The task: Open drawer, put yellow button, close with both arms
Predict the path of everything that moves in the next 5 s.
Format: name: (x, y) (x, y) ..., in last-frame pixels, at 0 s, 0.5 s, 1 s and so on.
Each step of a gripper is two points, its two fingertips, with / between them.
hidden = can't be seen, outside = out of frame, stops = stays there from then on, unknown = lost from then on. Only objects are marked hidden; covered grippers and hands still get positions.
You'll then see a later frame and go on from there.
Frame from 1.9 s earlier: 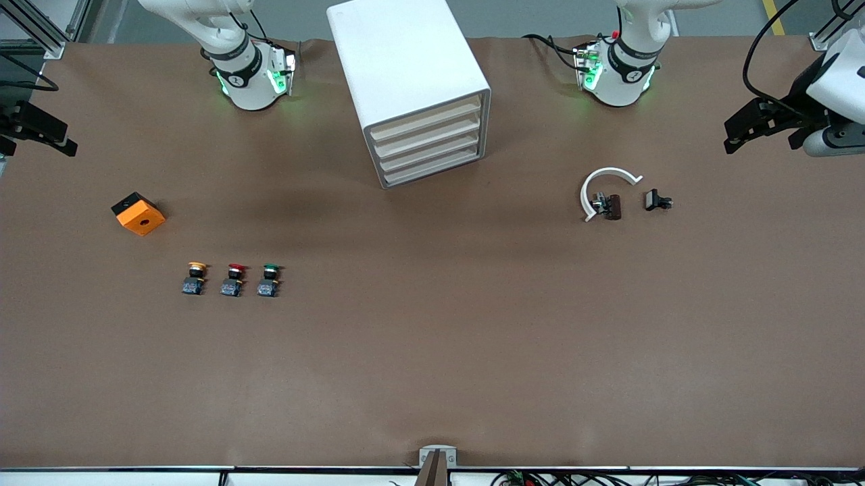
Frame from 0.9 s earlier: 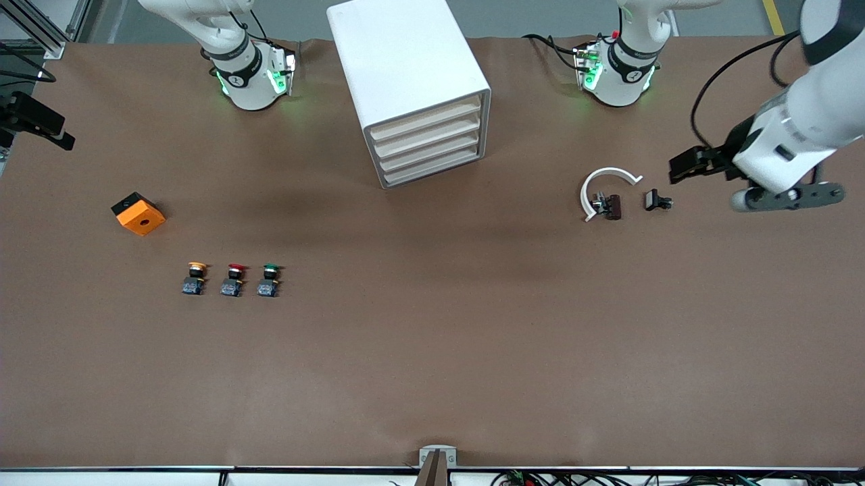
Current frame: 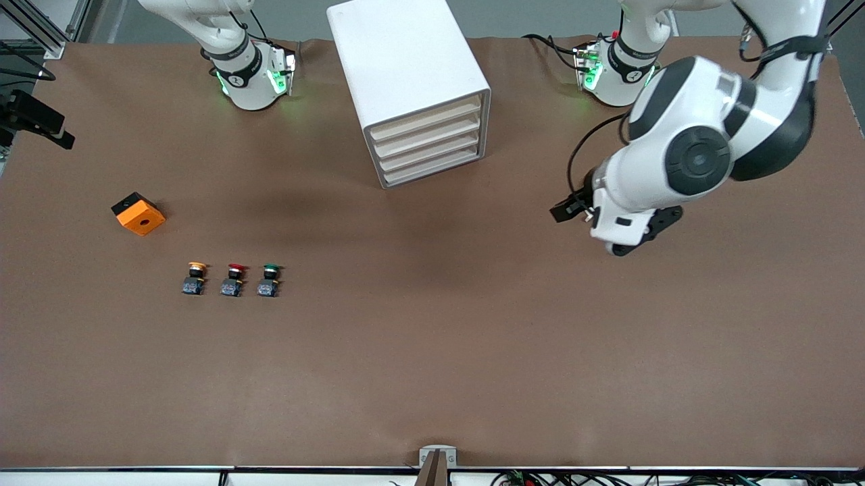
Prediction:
robot's left gripper: (560, 208)/(599, 183) (534, 211)/(560, 175) (535, 212)/(551, 172) (537, 202)/(552, 161) (530, 200)/(544, 160) (530, 201)/(545, 161) (531, 202)/(546, 162) (531, 202)/(546, 162) (523, 196)/(536, 155) (515, 186)/(523, 145) (506, 182)/(510, 144)

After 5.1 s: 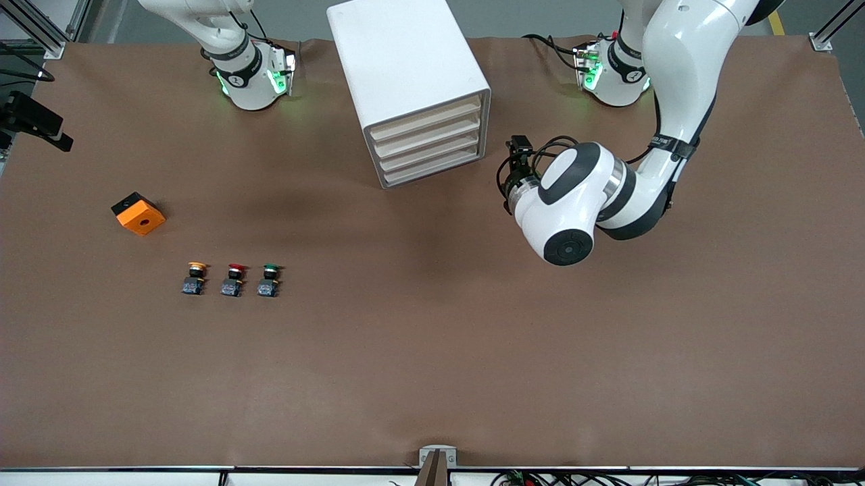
robot's left gripper: (505, 182)/(509, 144) (497, 178)/(501, 140) (495, 181)/(497, 143) (492, 181)/(495, 143) (490, 180)/(493, 142) (489, 180)/(492, 142) (479, 173)/(481, 136) (466, 165)/(468, 130) (442, 148)/(441, 122) (432, 140)/(431, 117) (429, 133)/(428, 118)
robot's right gripper: (10, 144)/(68, 146) (8, 144)/(66, 146) (56, 177)/(109, 178) (72, 209)/(120, 212) (78, 251)/(123, 256) (118, 267)/(157, 272) (140, 282)/(176, 286) (152, 285)/(187, 288) (161, 284)/(195, 287) stops

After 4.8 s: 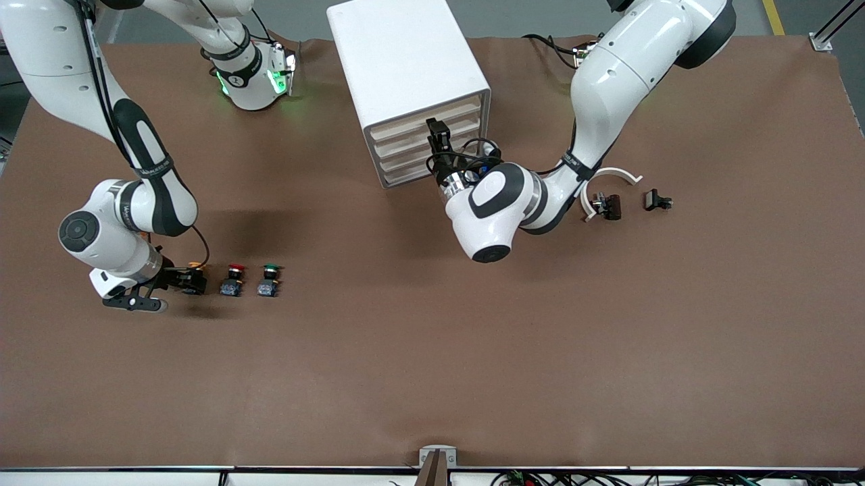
yellow push button: (195, 278) (193, 278) (191, 277) (215, 263) (258, 240) (307, 215) (362, 189) (417, 162) (439, 162) (434, 175) (434, 175)
white drawer: (416, 77) (418, 84) (420, 90) (425, 108) (433, 135) (438, 150) stops
robot's left gripper: (431, 135)/(429, 119) (426, 126)/(425, 118) (427, 128)/(426, 123) (436, 152)/(435, 147) (448, 180)/(447, 175) (449, 202)/(448, 193) (455, 225)/(452, 192) (471, 245)/(471, 208) (490, 255)/(493, 216) (501, 262)/(506, 222) (506, 263)/(512, 222)
robot's right gripper: (165, 286)/(200, 289) (173, 286)/(198, 288) (180, 286)/(195, 288) (184, 283)/(199, 285) (213, 262)/(228, 268) (301, 209)/(315, 219) (362, 160)/(375, 172) (419, 147)/(431, 160) (424, 163)/(436, 175) (420, 157)/(448, 183) (349, 185)/(385, 210)

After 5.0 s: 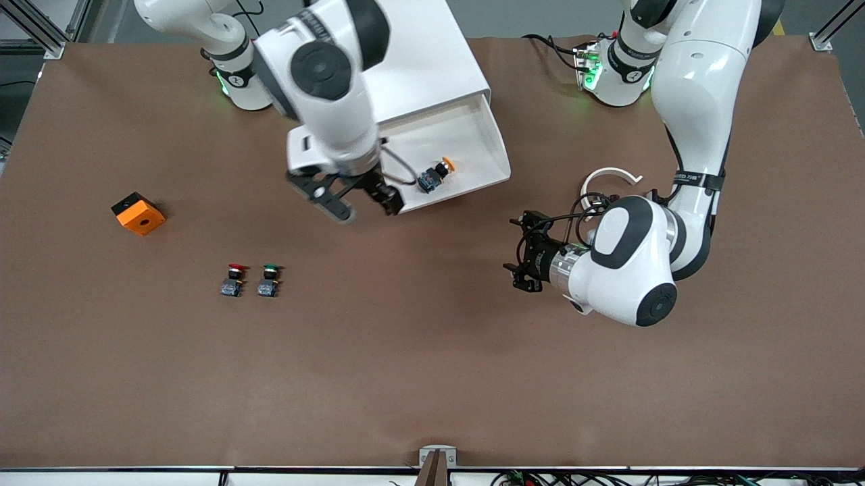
yellow push button: (434, 175) (434, 175) (434, 175) (434, 175) (434, 175) (434, 175) (434, 175) (434, 175) (433, 174) (425, 147) hidden
white drawer: (439, 153) (439, 153) (439, 153) (439, 153) (439, 153) (439, 153) (439, 153) (439, 153) (438, 151) (430, 124) (423, 100)
robot's left gripper: (506, 263)/(512, 222) (511, 264)/(520, 223) (528, 270)/(539, 227) (524, 279)/(540, 238) (525, 290)/(549, 255) (489, 276)/(518, 247) (469, 244)/(503, 223) (447, 225)/(483, 208) (432, 210)/(469, 198) (417, 189)/(454, 180) (403, 162)/(440, 155)
robot's right gripper: (353, 183)/(388, 209) (235, 225)/(278, 244) (149, 248)/(196, 259) (113, 253)/(161, 262) (49, 237)/(102, 236) outside/(58, 187) (18, 188)/(76, 186) (29, 172)/(86, 168) (34, 168)/(90, 165) (31, 164)/(88, 162) (35, 161)/(90, 161)

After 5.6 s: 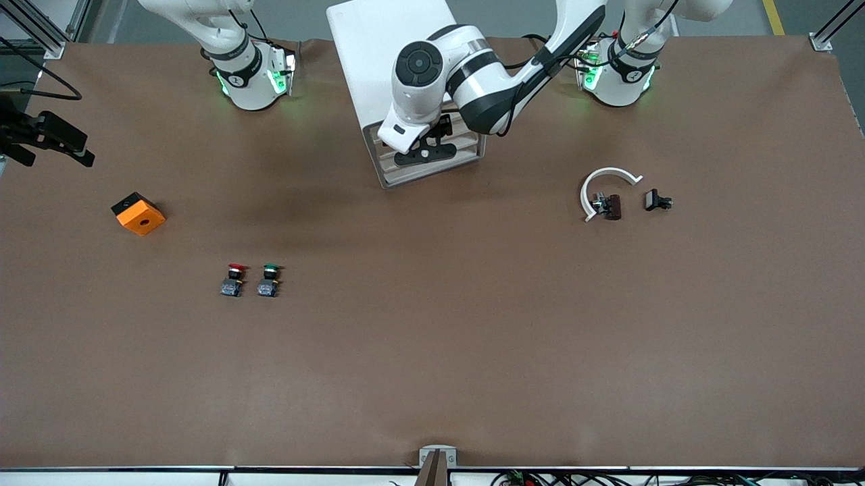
robot's left gripper: (397, 145)/(434, 138) (397, 156)/(434, 147) (445, 224)/(481, 207) (535, 278)/(569, 254) (641, 281)/(683, 260) (690, 253)/(739, 235) (741, 203)/(800, 192) (738, 157)/(797, 148) stops

